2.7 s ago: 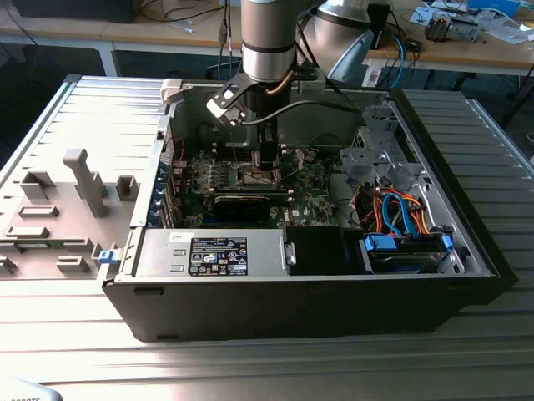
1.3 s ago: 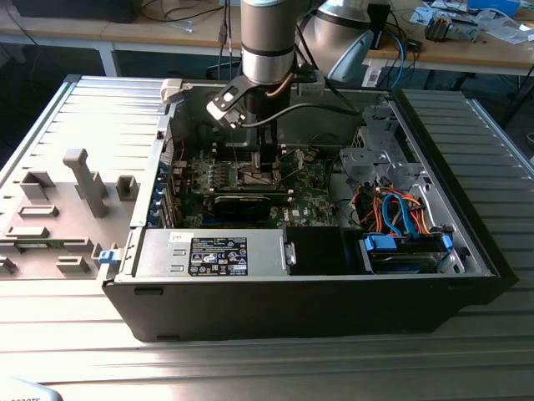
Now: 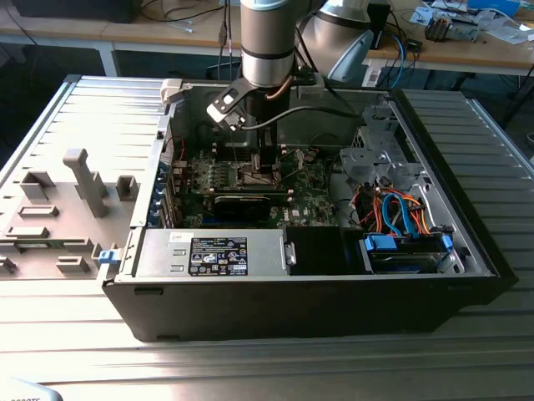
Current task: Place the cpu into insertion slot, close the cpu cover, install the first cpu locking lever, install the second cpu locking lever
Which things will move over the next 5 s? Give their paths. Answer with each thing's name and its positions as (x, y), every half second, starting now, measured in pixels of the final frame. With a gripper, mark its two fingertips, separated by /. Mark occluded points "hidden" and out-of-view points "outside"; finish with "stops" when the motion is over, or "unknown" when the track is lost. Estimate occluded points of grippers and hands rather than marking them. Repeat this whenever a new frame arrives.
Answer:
silver square CPU chip: (264, 164) (264, 164) (264, 165) (263, 166) (261, 166) (260, 167) (259, 168) (258, 169) stops
gripper: (266, 172)/(264, 156) (266, 173)/(264, 157) (265, 173)/(264, 158) (265, 174)/(264, 159) (265, 175)/(263, 160) (261, 176)/(260, 160) (259, 177)/(258, 161) (258, 179)/(257, 163) stops

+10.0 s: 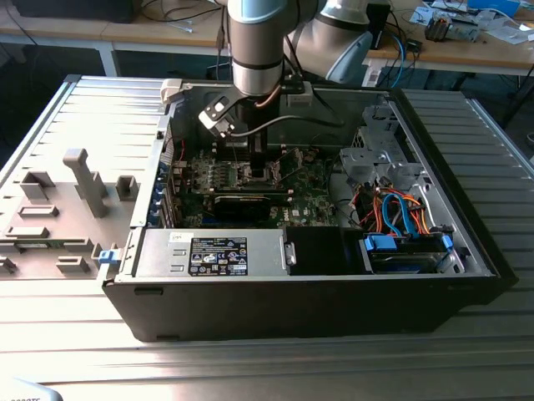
gripper: (257, 177)/(257, 159) (258, 171)/(257, 162) (258, 156)/(258, 155) (260, 152)/(260, 152) (255, 153)/(255, 152) (256, 154)/(256, 154) (260, 155)/(260, 155) (261, 151)/(261, 150) (261, 150)/(261, 150) (264, 151)/(264, 150) (269, 151)/(269, 151)

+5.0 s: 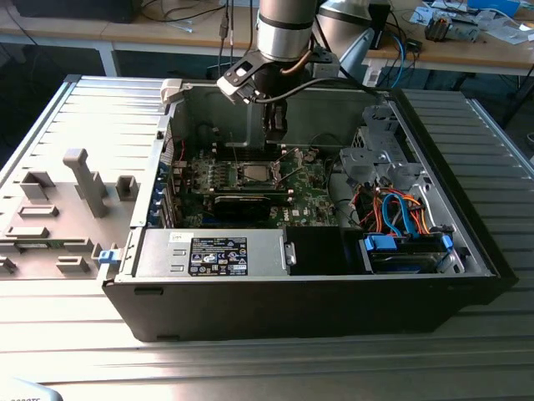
gripper: (269, 151)/(269, 151) (269, 151)/(269, 151) (269, 150)/(269, 149) (269, 150)/(269, 149) (269, 150)/(269, 149) (271, 150)/(271, 150) (278, 151)/(278, 150) (283, 151)/(283, 150) (288, 151)/(288, 151) (295, 151)/(295, 151) (298, 151)/(298, 151)

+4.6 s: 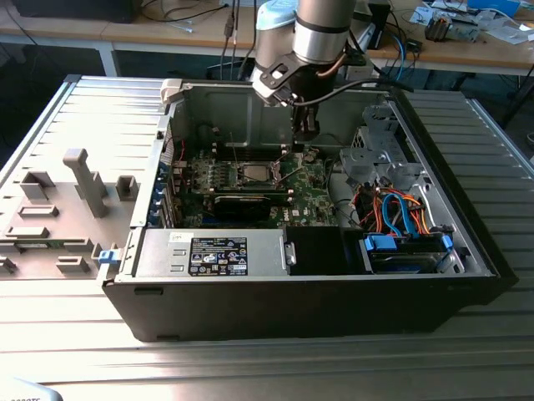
gripper: (295, 151)/(295, 151) (300, 151)/(300, 151) (305, 151)/(305, 151) (308, 151)/(308, 151) (311, 151)/(311, 151) (313, 152)/(313, 151) (313, 153)/(313, 153) (313, 155)/(313, 155) (312, 157)/(312, 157) stops

